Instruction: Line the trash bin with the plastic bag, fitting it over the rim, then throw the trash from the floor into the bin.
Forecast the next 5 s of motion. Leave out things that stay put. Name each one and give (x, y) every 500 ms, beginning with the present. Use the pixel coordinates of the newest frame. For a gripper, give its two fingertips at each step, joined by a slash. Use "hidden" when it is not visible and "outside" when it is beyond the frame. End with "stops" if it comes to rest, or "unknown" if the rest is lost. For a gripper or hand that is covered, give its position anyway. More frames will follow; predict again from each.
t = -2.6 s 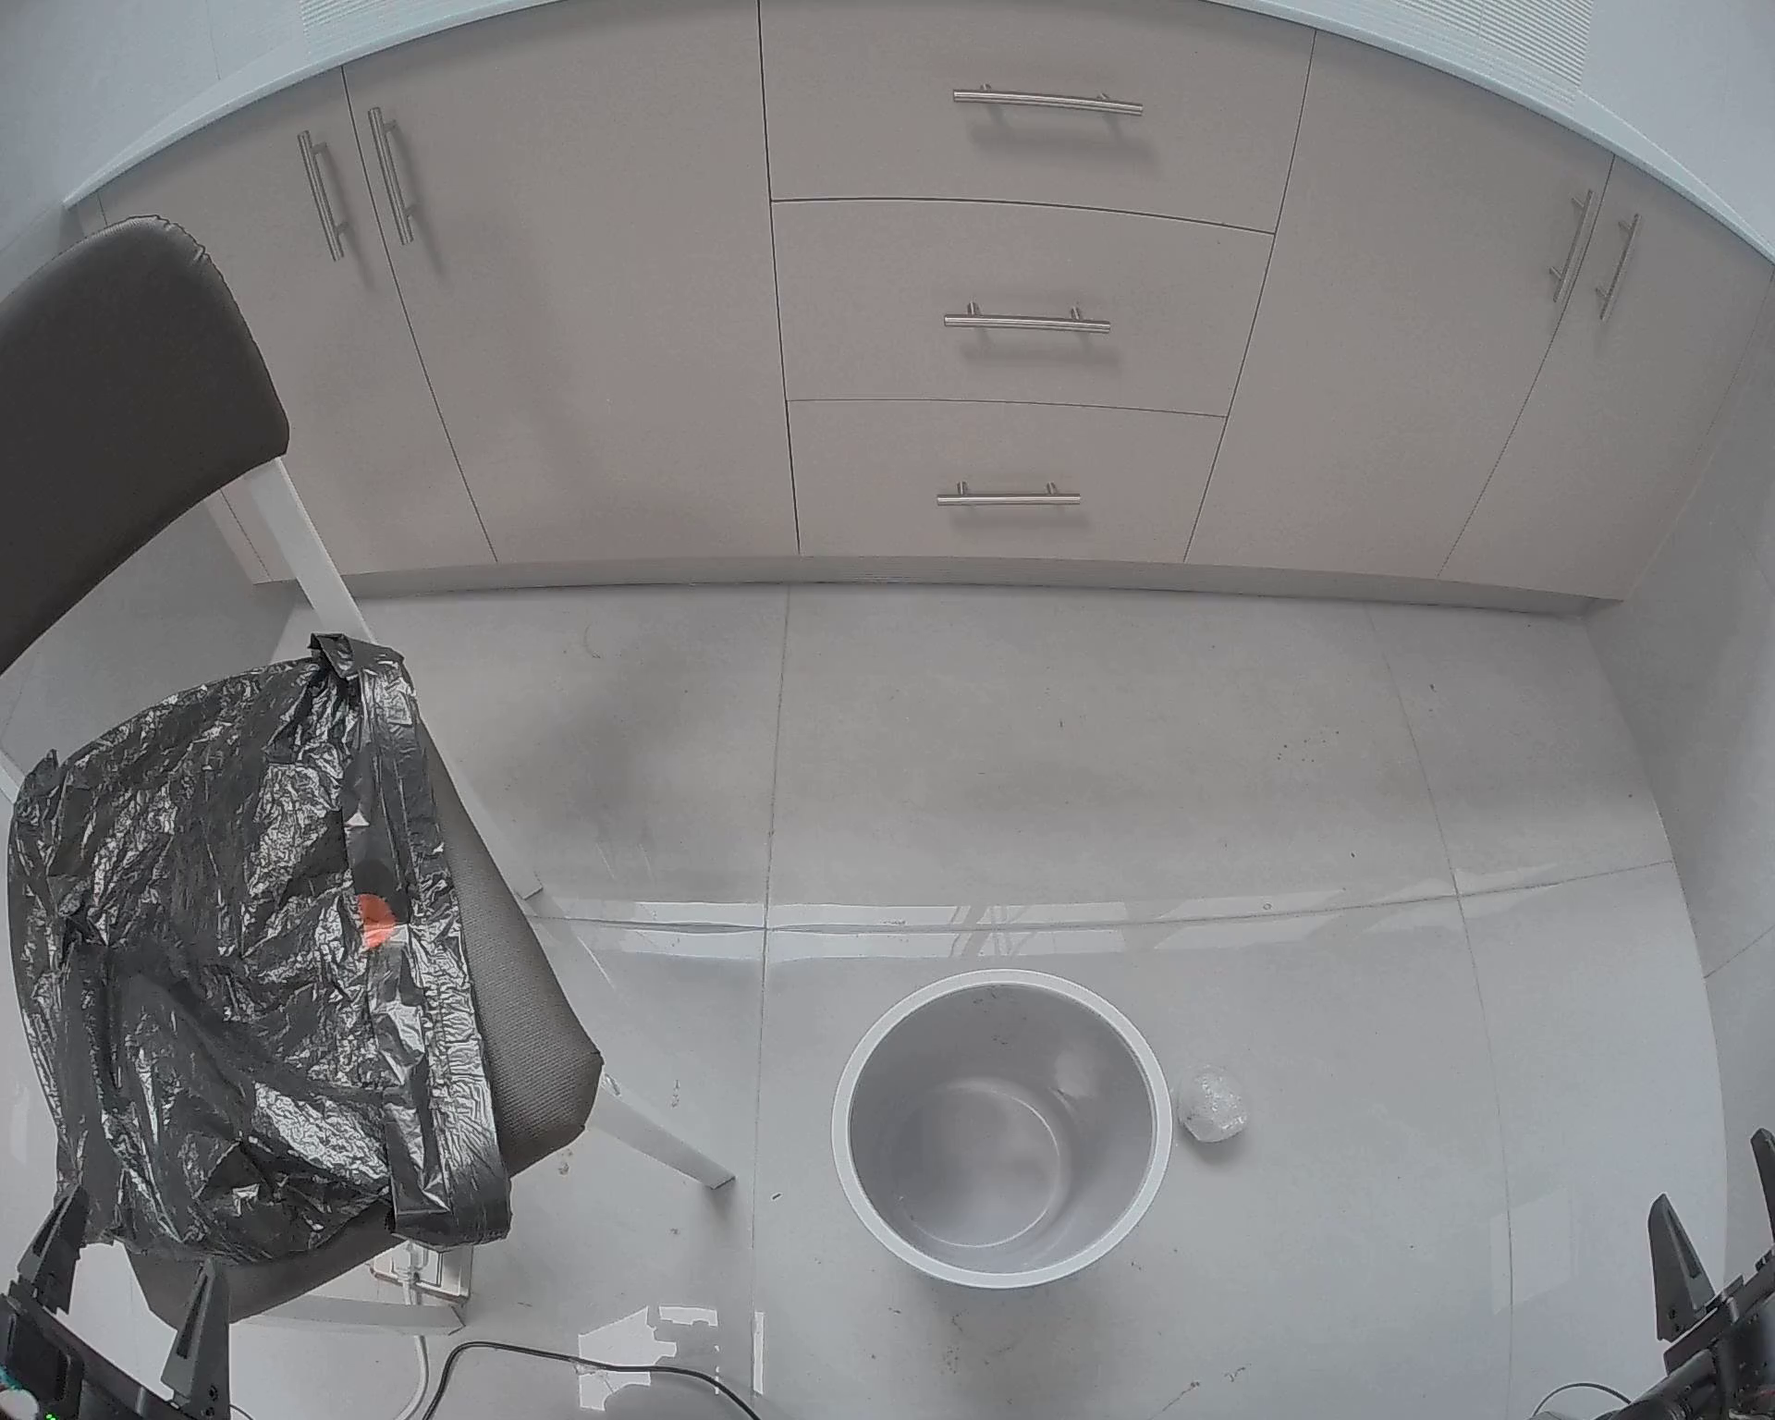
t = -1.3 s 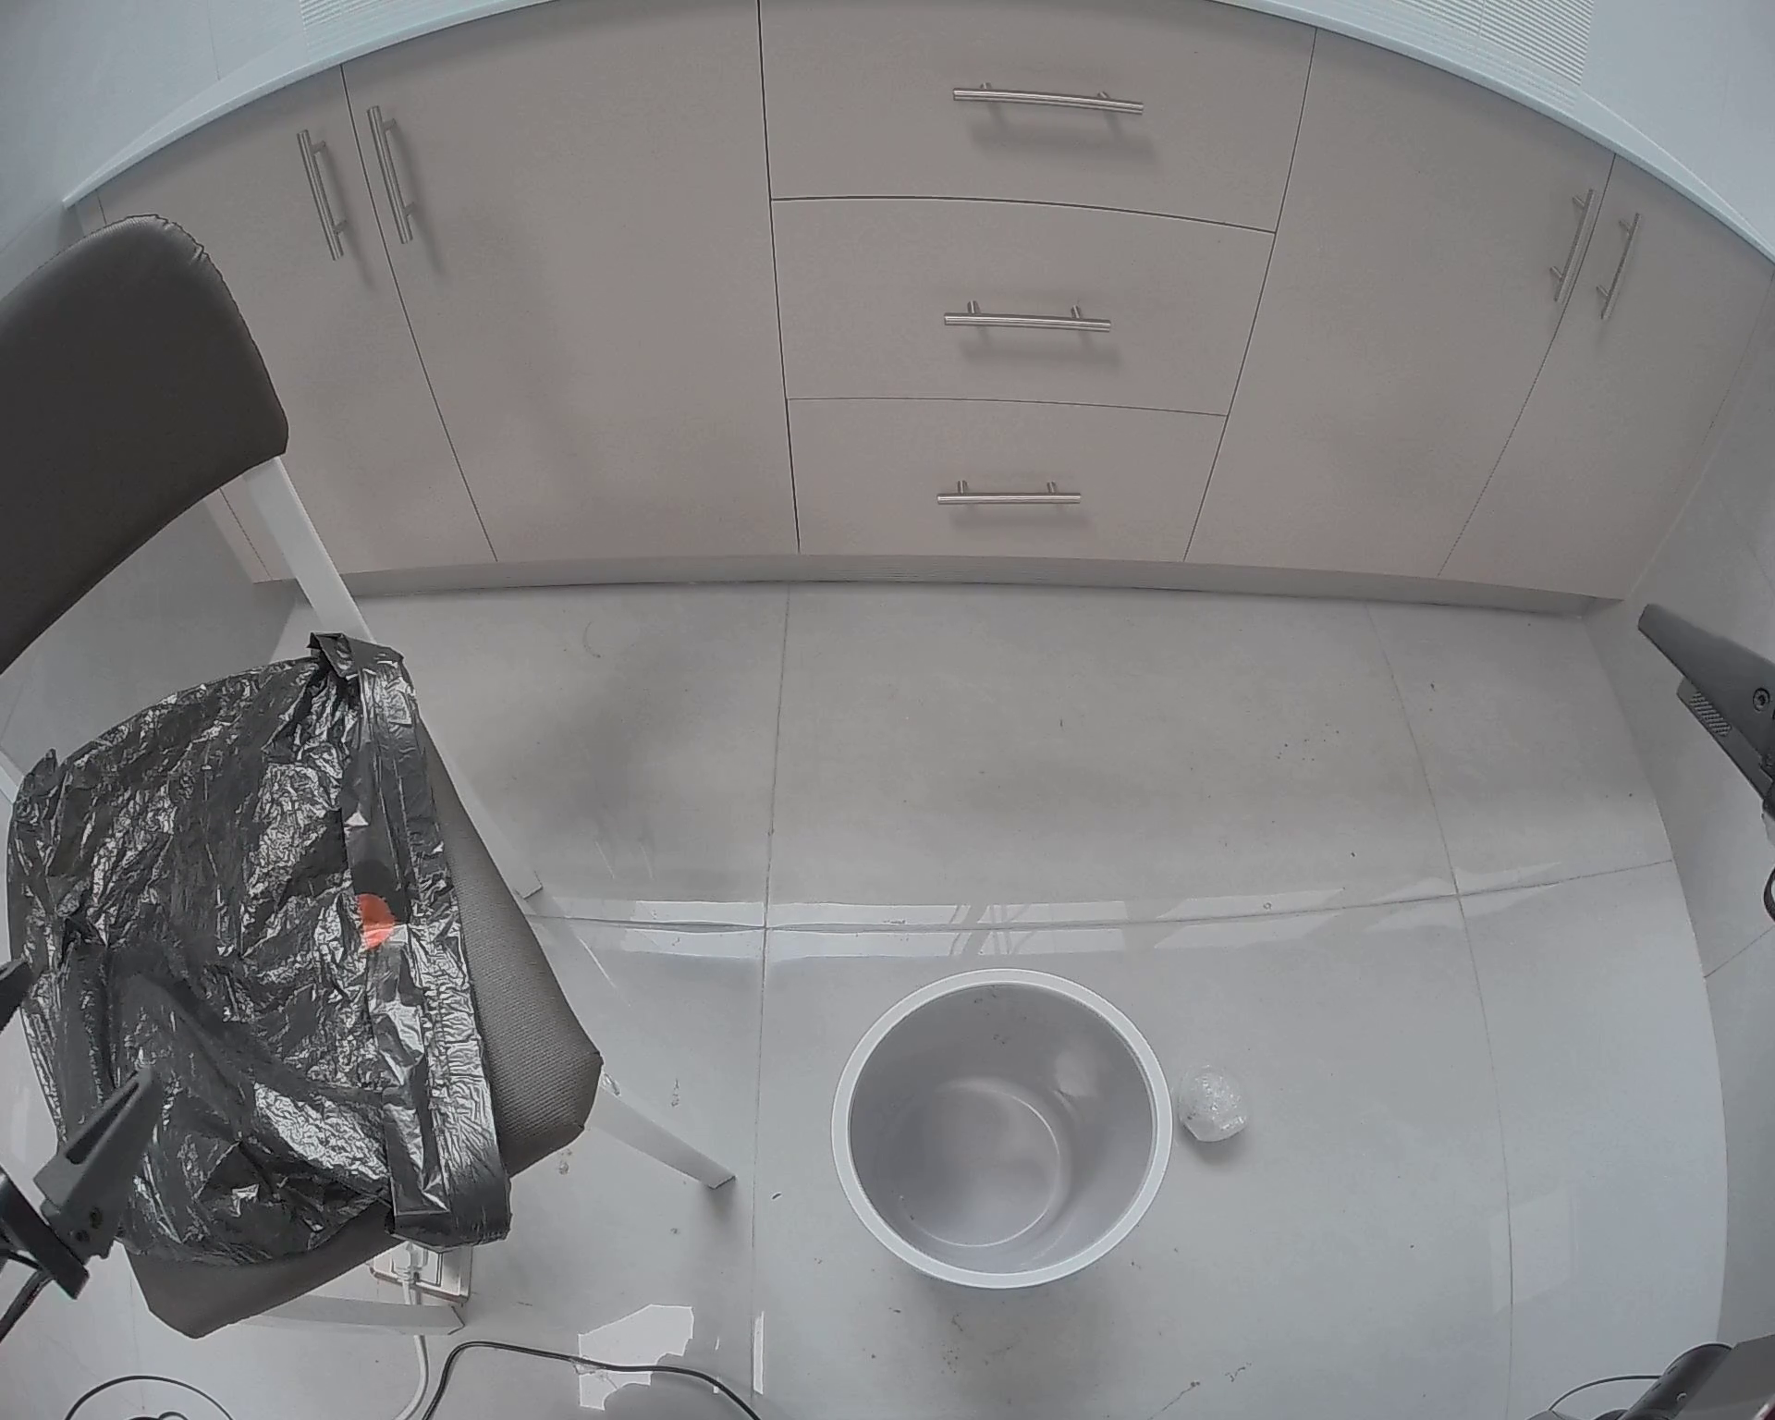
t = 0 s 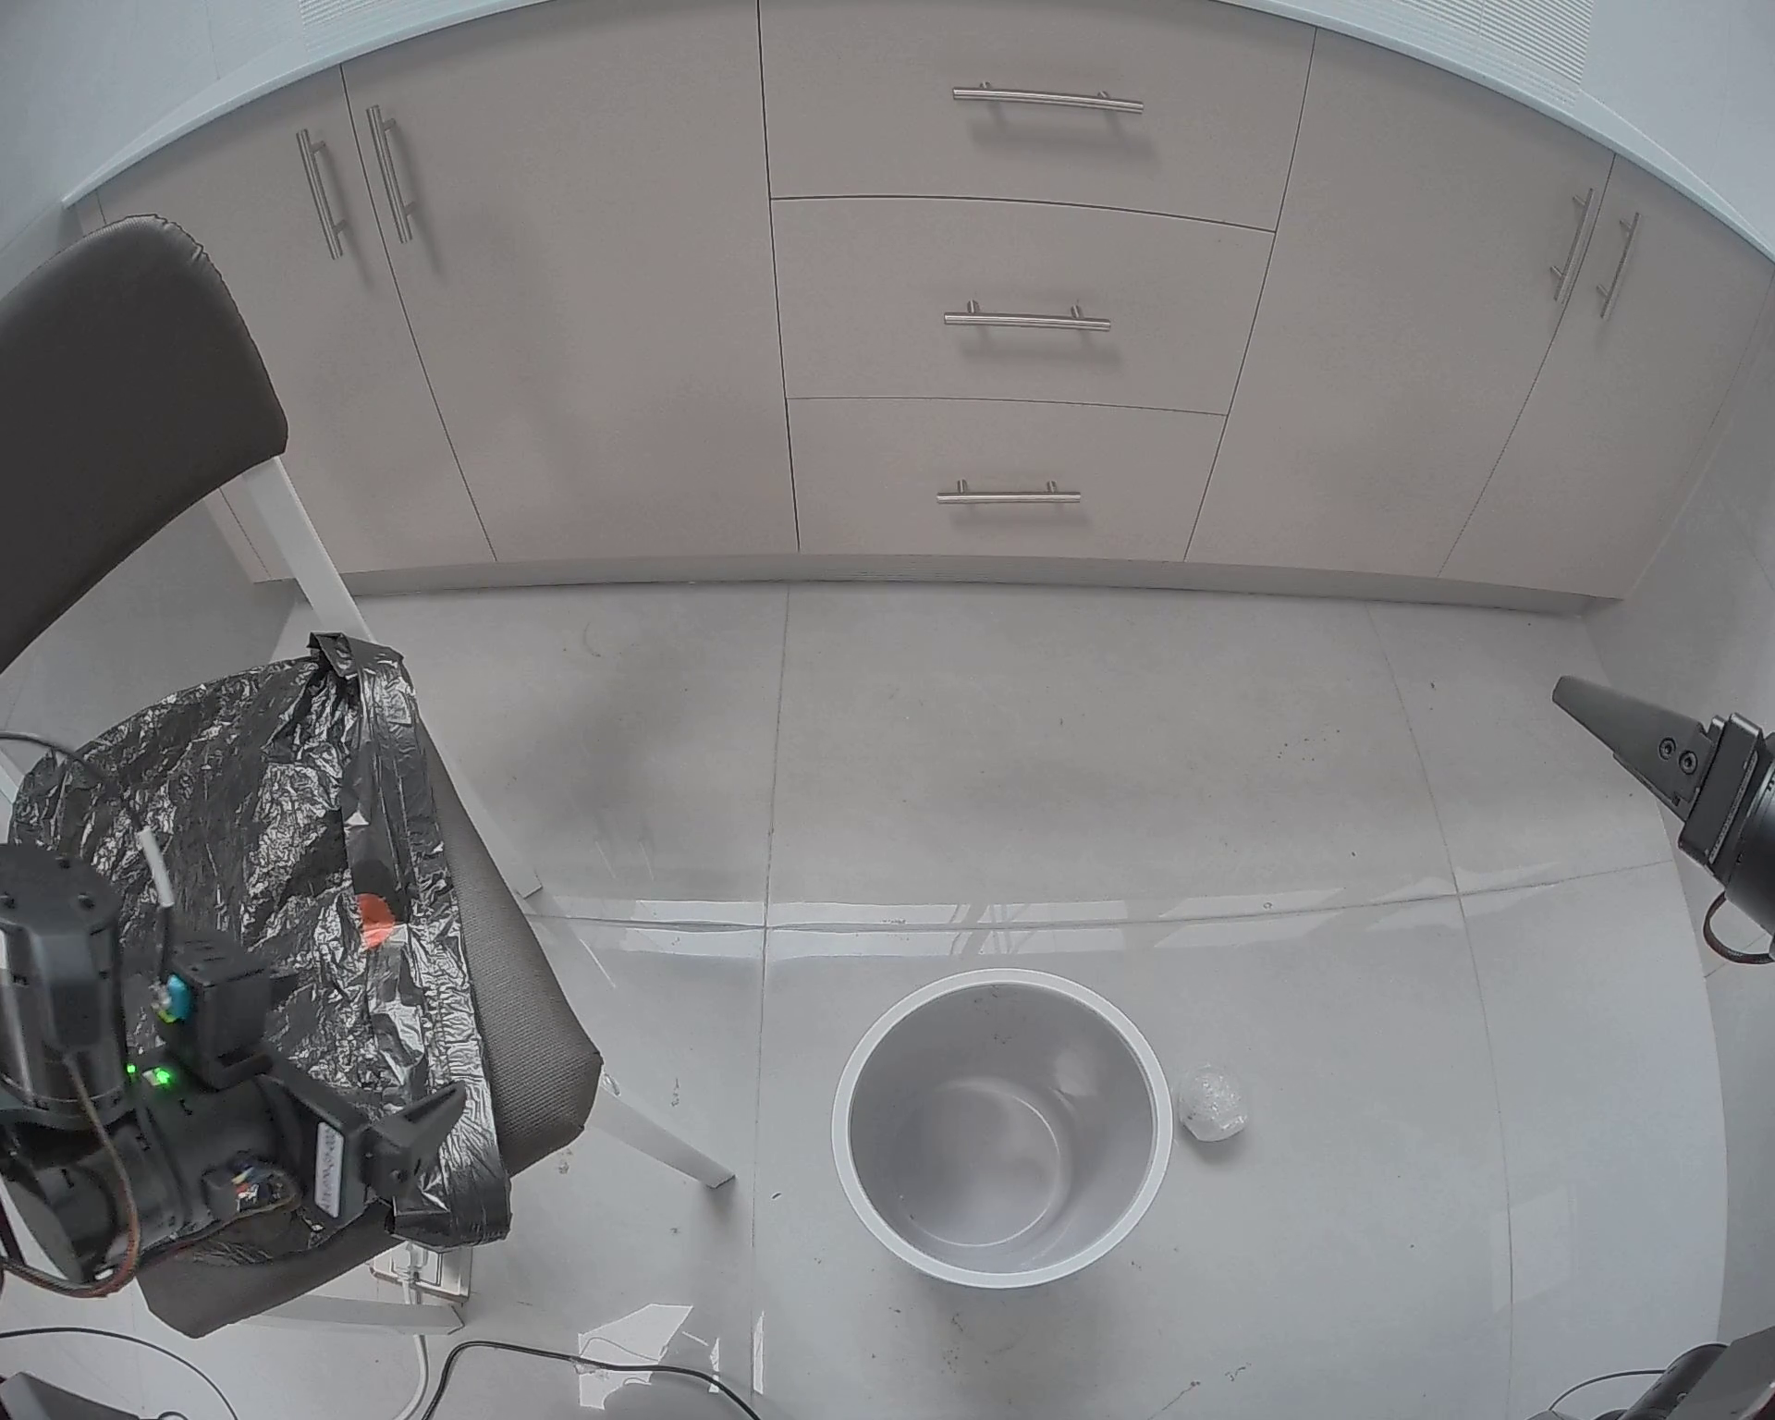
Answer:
black plastic bag: (252, 962) (251, 962) (249, 962) (246, 959) (242, 955) (238, 950) (232, 942) (227, 935) stops
robot's left gripper: (294, 984)/(453, 1090) (338, 1000)/(499, 1104) (370, 1028)/(529, 1142) (349, 1054)/(505, 1170) (325, 1056)/(481, 1174) (334, 1076)/(488, 1198) (299, 1052)/(456, 1168) (252, 1029)/(411, 1136) (241, 1017)/(403, 1117) (227, 1020)/(388, 1118) (212, 1031)/(373, 1126)
robot's right gripper: (1569, 688)/(1627, 746) (1547, 695)/(1608, 749) (1540, 703)/(1603, 755) (1530, 711)/(1596, 762) (1525, 715)/(1591, 765) stops

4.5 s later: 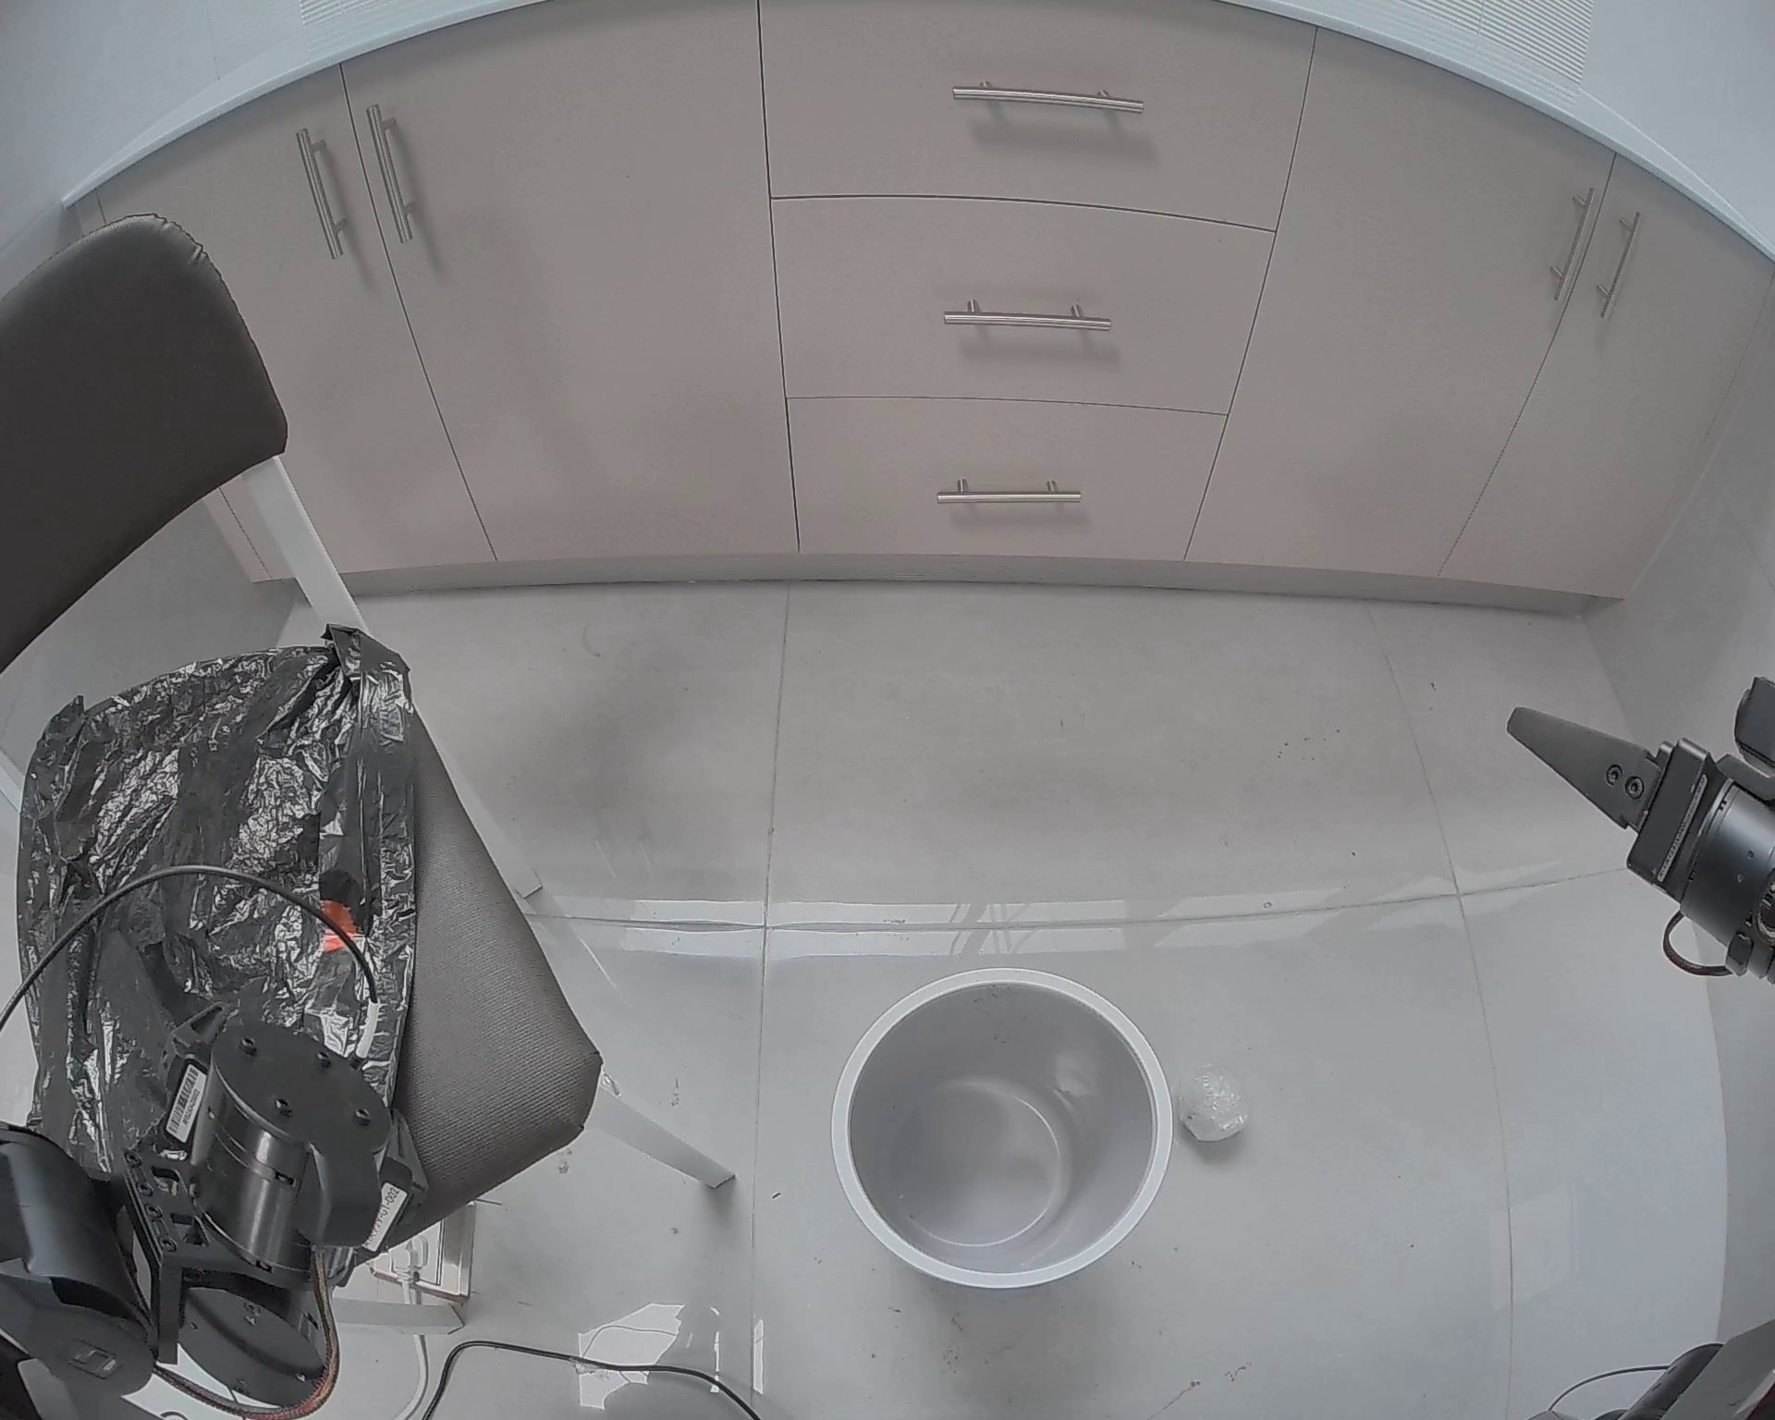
black plastic bag: (222, 929) (220, 926) (219, 924) (212, 920) (207, 914) (211, 912) (294, 985) (377, 1058) (445, 1133) (502, 1210) (487, 1231)
robot's left gripper: (227, 1020)/(388, 1118) (212, 1031)/(373, 1126) (203, 1037)/(364, 1130) (177, 1054)/(337, 1147) (237, 1102)/(276, 1126) (239, 1105)/(247, 1109) (401, 1022)/(408, 1024) (497, 1001)/(500, 1000) (377, 1229)/(363, 1235) outside outside
robot's right gripper: (1523, 719)/(1590, 769) (1516, 725)/(1584, 775) (1515, 726)/(1584, 775) (1515, 726)/(1584, 775) (1515, 726)/(1583, 776) (1516, 726)/(1585, 776) (1518, 731)/(1585, 781) (1510, 757)/(1578, 801) (1382, 752)/(1462, 784) (1029, 1001)/(1161, 941) (920, 1196)/(1062, 1074)

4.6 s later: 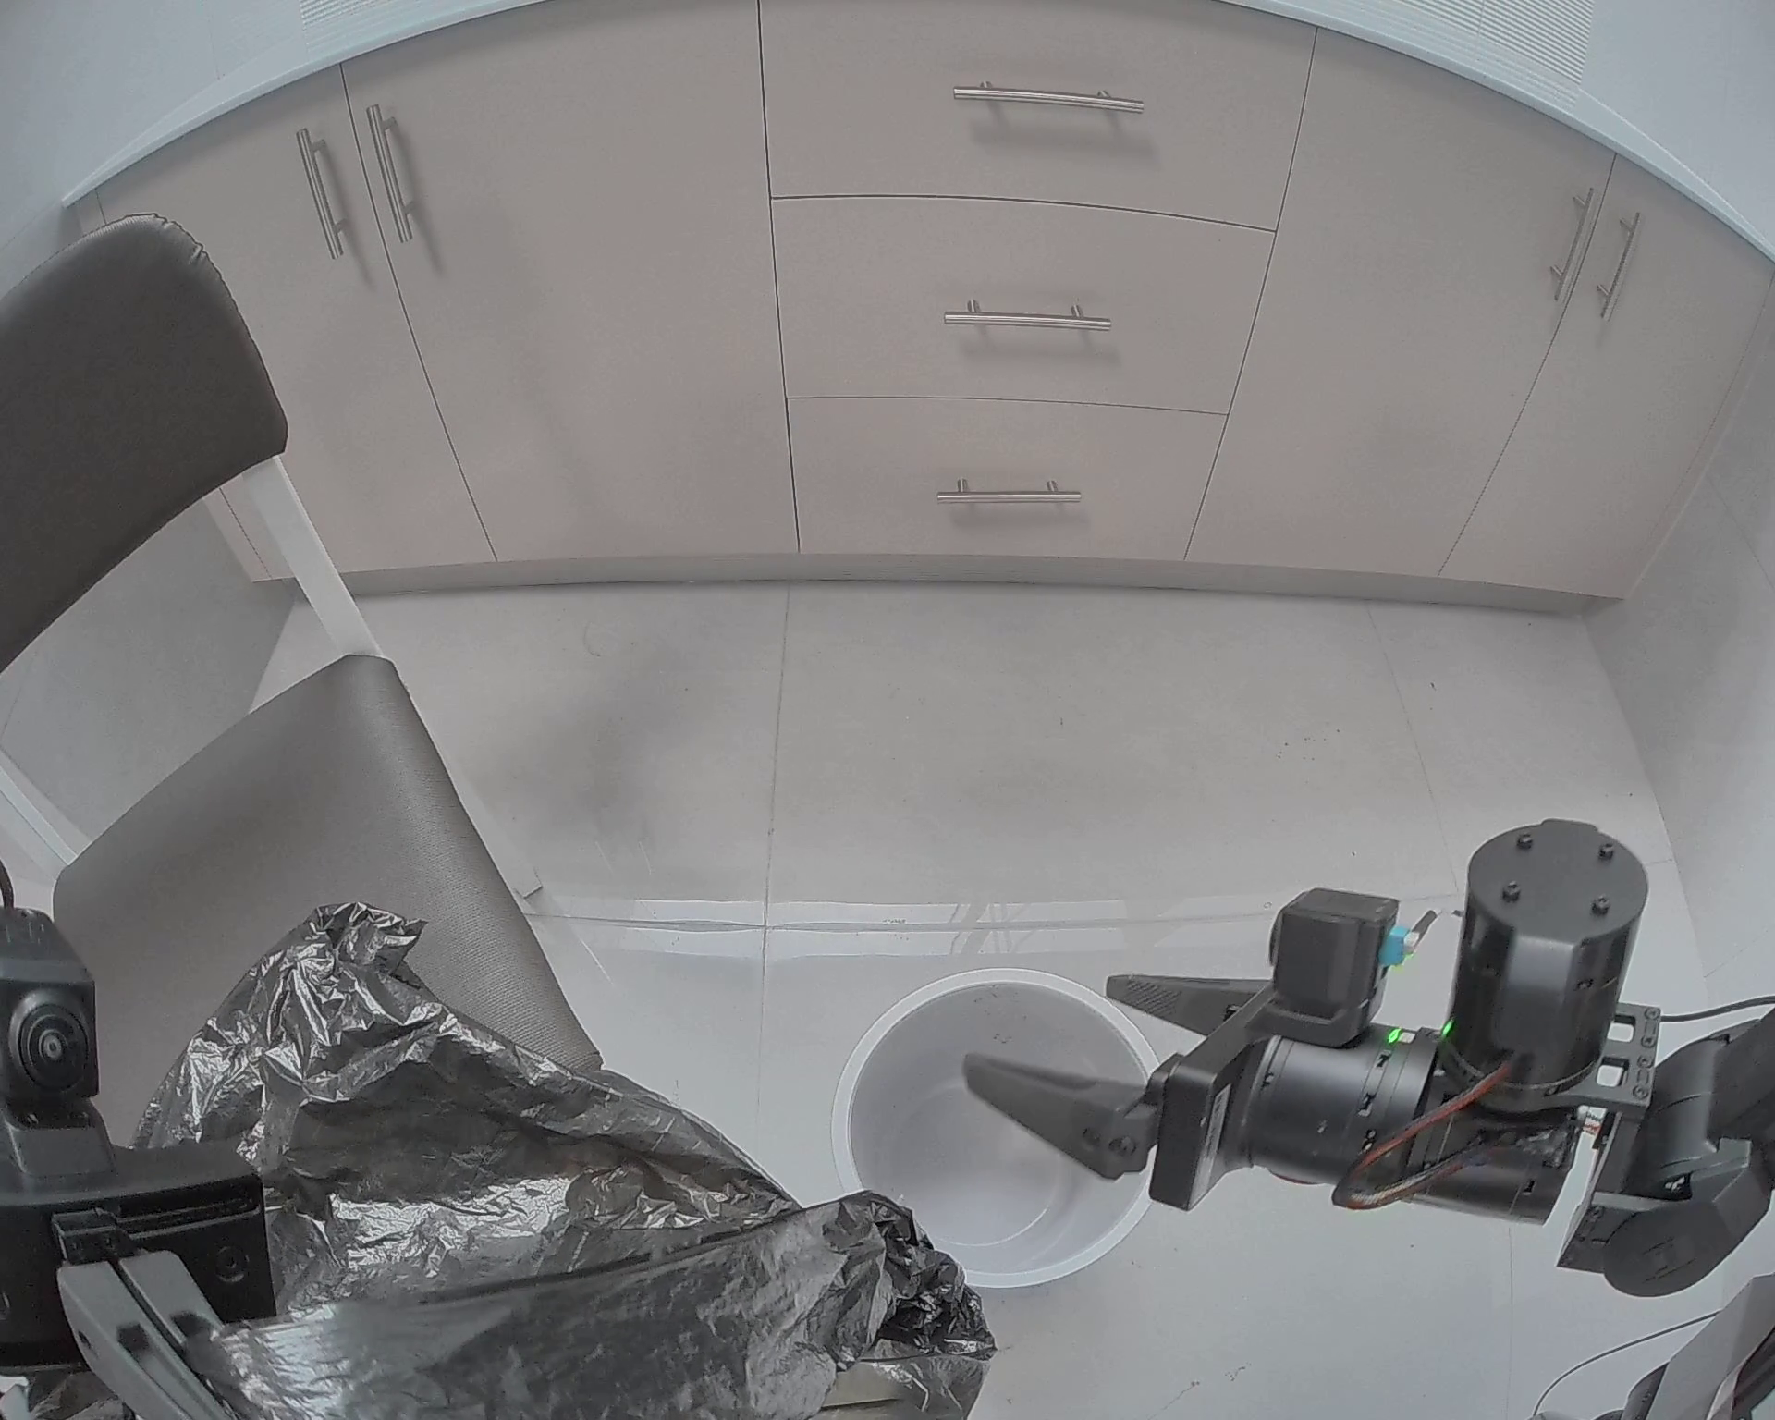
black plastic bag: (513, 1226) (480, 1232) (448, 1238) (422, 1242) (427, 1240) (431, 1238) (428, 1230) (434, 1225) (503, 1197) (652, 1149) (864, 1098)
robot's left gripper: outside outside outside outside outside outside outside outside outside (705, 1021)/(704, 1025) (1035, 1034)/(1042, 1035)
robot's right gripper: (982, 1056)/(1120, 981) (911, 1229)/(1050, 1091) (787, 1263)/(925, 1109) (777, 1378)/(908, 1207) (738, 1418)/(869, 1242) (689, 1333)/(829, 1177) (679, 1285)/(823, 1138) (749, 1229)/(769, 1208) (828, 1164)/(836, 1158) (908, 1100)/(915, 1094) (1135, 996)/(1142, 991)

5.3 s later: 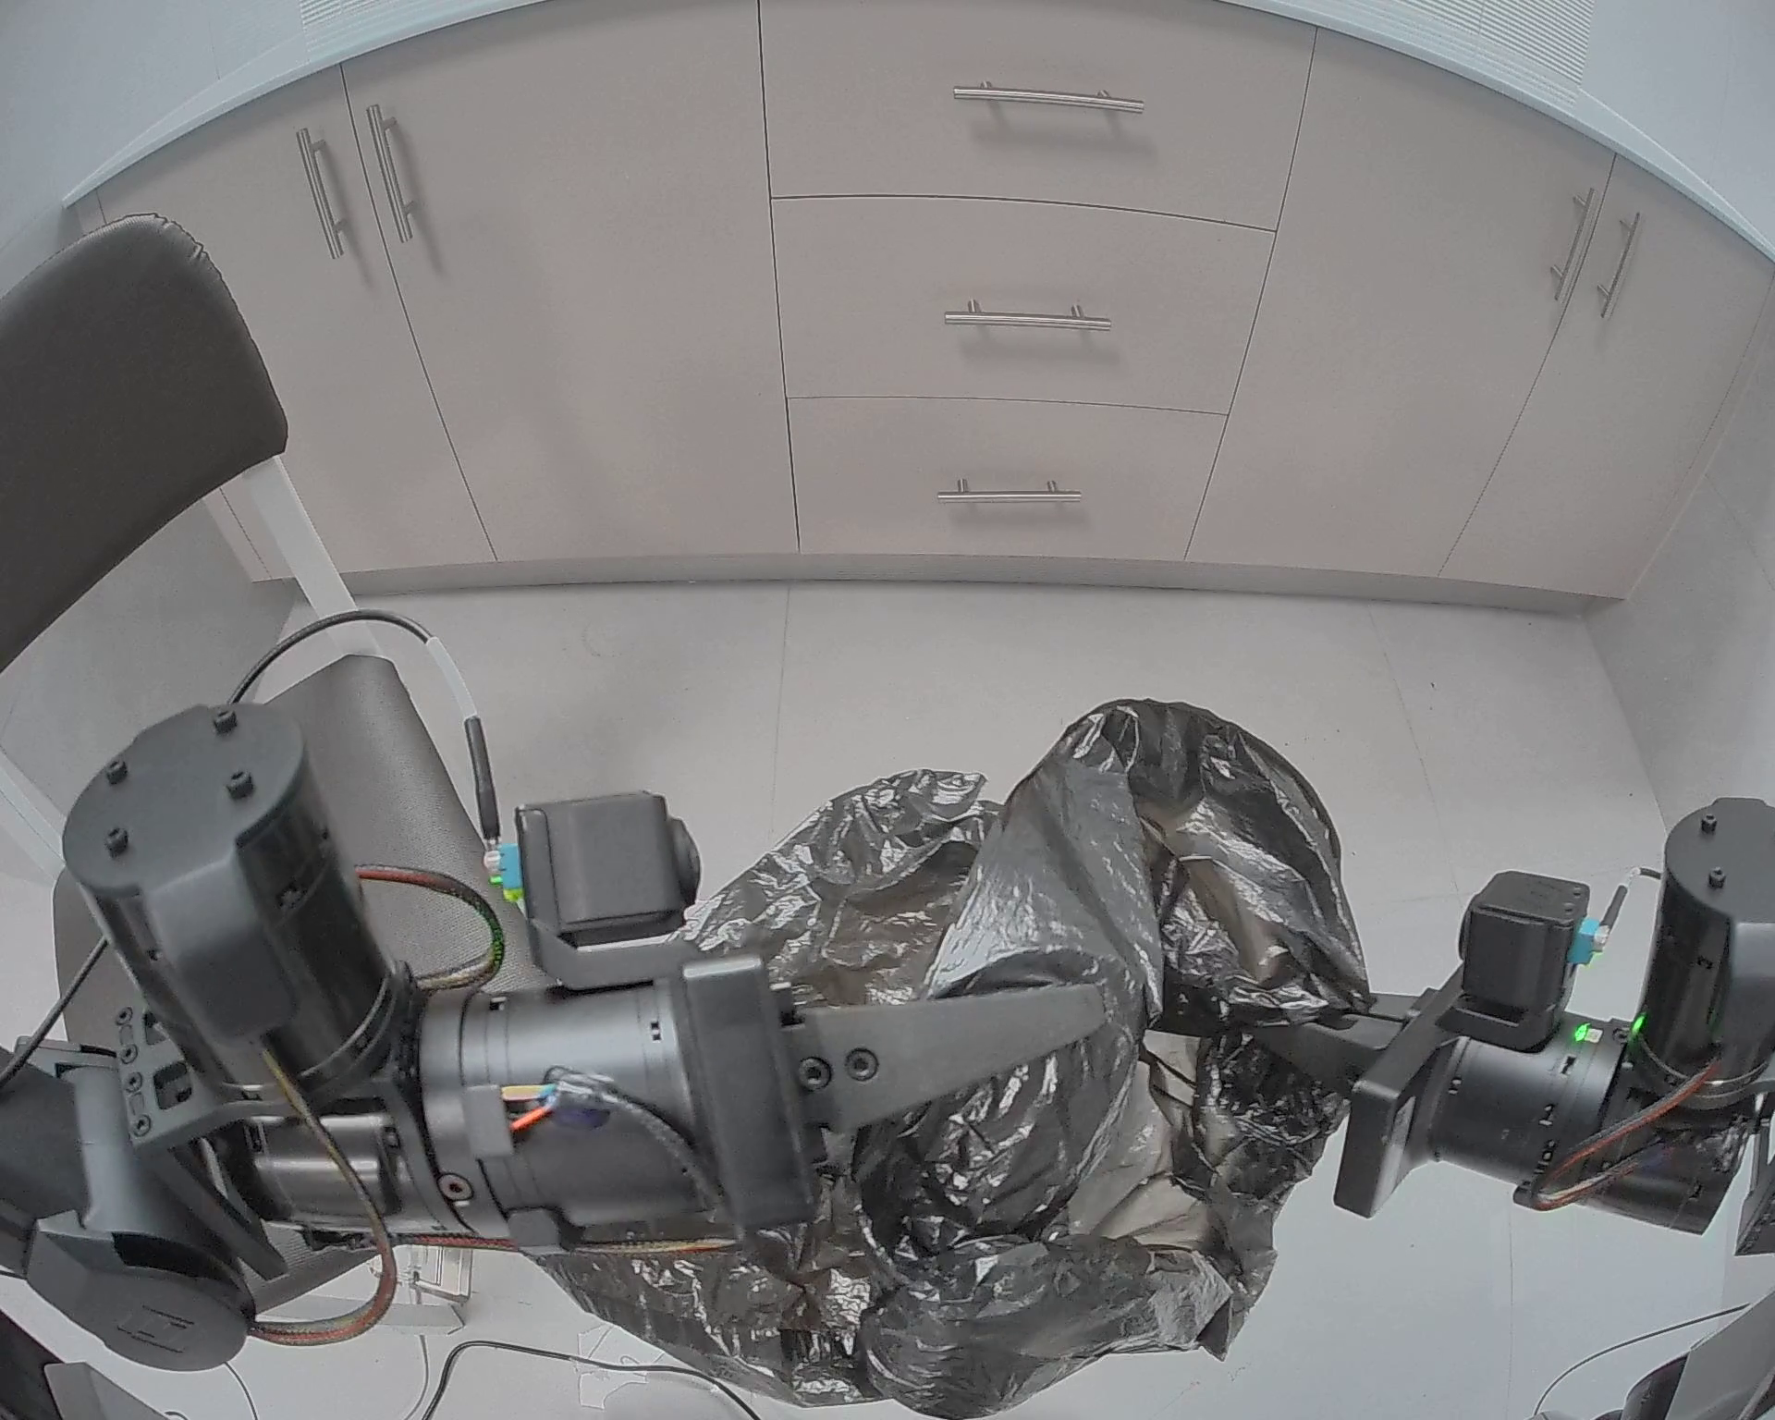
black plastic bag: (996, 1068) (1170, 1034) (1239, 1035) (1205, 1078) (1154, 1131) (1221, 1101) (1238, 1084) (1222, 1102) (1147, 1107) (1080, 1144) (1018, 1134)
robot's left gripper: (1082, 1009)/(1089, 1008) (1161, 972)/(1167, 969) (1174, 1032)/(1179, 1028) (1168, 1046)/(1174, 1042) (1157, 1031)/(1162, 1026) (1187, 1052)/(1192, 1047) (1206, 1077)/(1210, 1071) (1183, 1110)/(1187, 1105) (1154, 1126)/(1158, 1121) (1083, 1132)/(1087, 1126) (980, 1107)/(983, 1102)
robot's right gripper: (1253, 996)/(1260, 992) (1398, 968)/(1404, 963) (1380, 986)/(1386, 981) (1321, 1057)/(1326, 1052) (1261, 1150)/(1265, 1147) (1365, 1098)/(1369, 1095) (1347, 1013)/(1352, 1011) (1285, 1054)/(1290, 1052) (1172, 1055)/(1178, 1054) (1082, 1120)/(1088, 1118) (1045, 1103)/(1051, 1101)

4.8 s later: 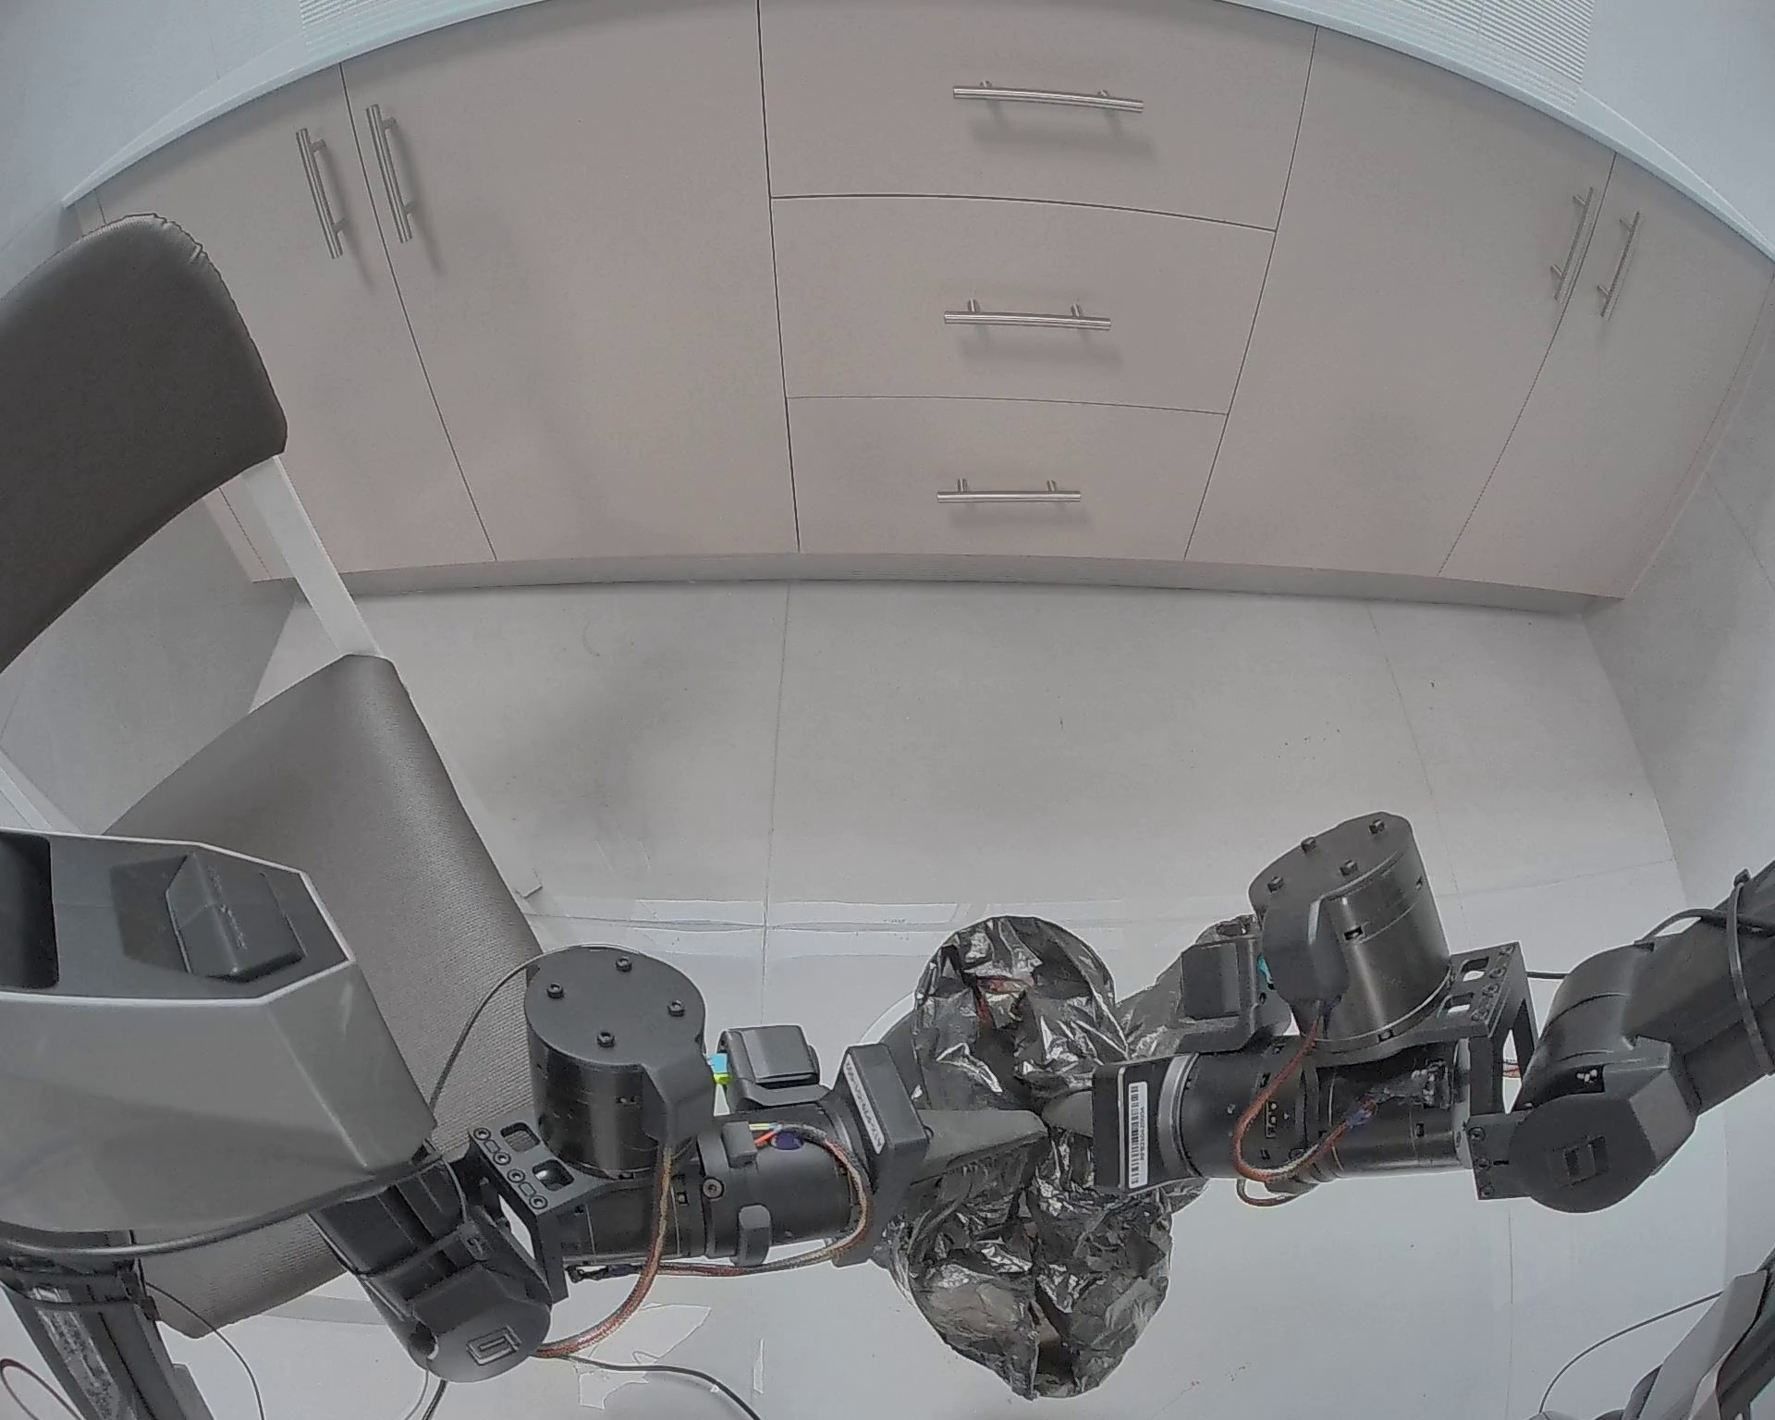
black plastic bag: (1043, 1143) (982, 1121) (937, 1126) (892, 1132) (886, 1141) (910, 1155) (943, 1176) (951, 1195) (979, 1209) (1012, 1212) (1009, 1204)
robot's left gripper: (1030, 1130)/(1033, 1125) (922, 1074)/(925, 1068) (849, 1078)/(851, 1073) (788, 1048)/(790, 1043) (756, 1025)/(759, 1020) (802, 1069)/(805, 1065) (846, 1101)/(849, 1097) (851, 1103)/(854, 1098) (881, 1162)/(886, 1161) (931, 1168)/(937, 1168) (911, 1146)/(916, 1146)
robot's right gripper: (1052, 1105)/(1058, 1104) (1030, 1088)/(1036, 1087) (941, 1102)/(948, 1101) (850, 1102)/(856, 1101) (875, 1115)/(881, 1114) (957, 1111)/(963, 1111) (987, 1088)/(992, 1088) (1007, 1112)/(1012, 1112) (1122, 1179)/(1127, 1178) (1168, 1145)/(1173, 1144) (1177, 1116)/(1182, 1115)

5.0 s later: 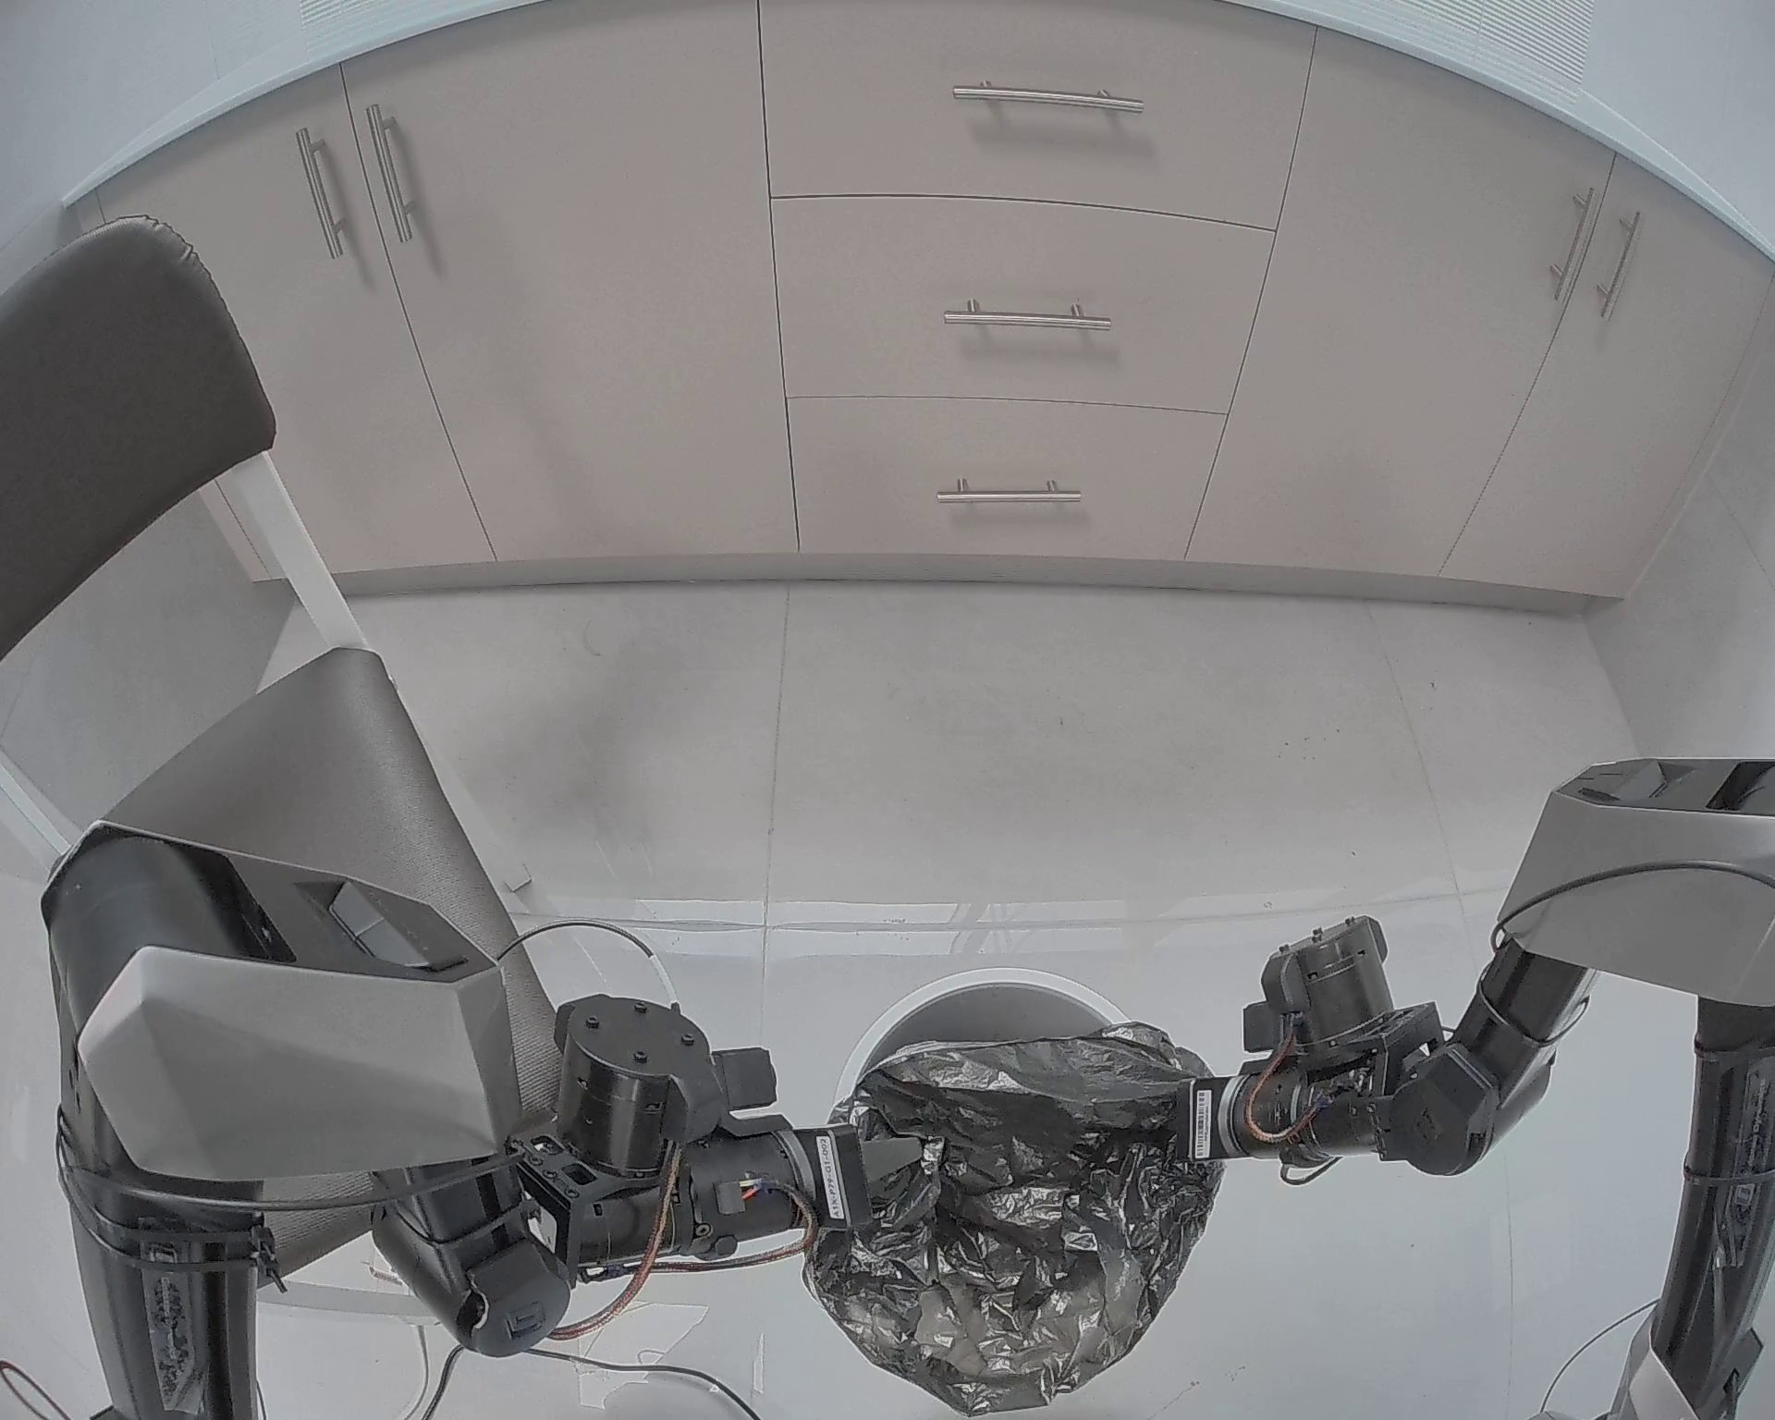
white round trash bin: (1001, 1129) (1001, 1129) (985, 1129) (969, 1129) (960, 1129) stops
robot's left gripper: (911, 1146)/(916, 1146) (921, 1131)/(926, 1131) (914, 1122)/(920, 1122) (916, 1119)/(921, 1119) (922, 1112)/(927, 1112) (921, 1113)/(926, 1112) (921, 1112)/(926, 1112) (921, 1114)/(926, 1114) (919, 1116)/(924, 1116) (909, 1114)/(914, 1114) (894, 1104)/(899, 1104)
robot's right gripper: (1177, 1116)/(1182, 1115) (1197, 1103)/(1202, 1103) (1174, 1081)/(1179, 1081) (1128, 1072)/(1235, 1070) (1097, 1039)/(1211, 1025) (1112, 1085)/(1225, 1071) (1148, 1050)/(1254, 1047) (1161, 1046)/(1263, 1044) (1131, 1074)/(1241, 1061) (1026, 1025)/(1146, 994) (989, 1021)/(1108, 982)

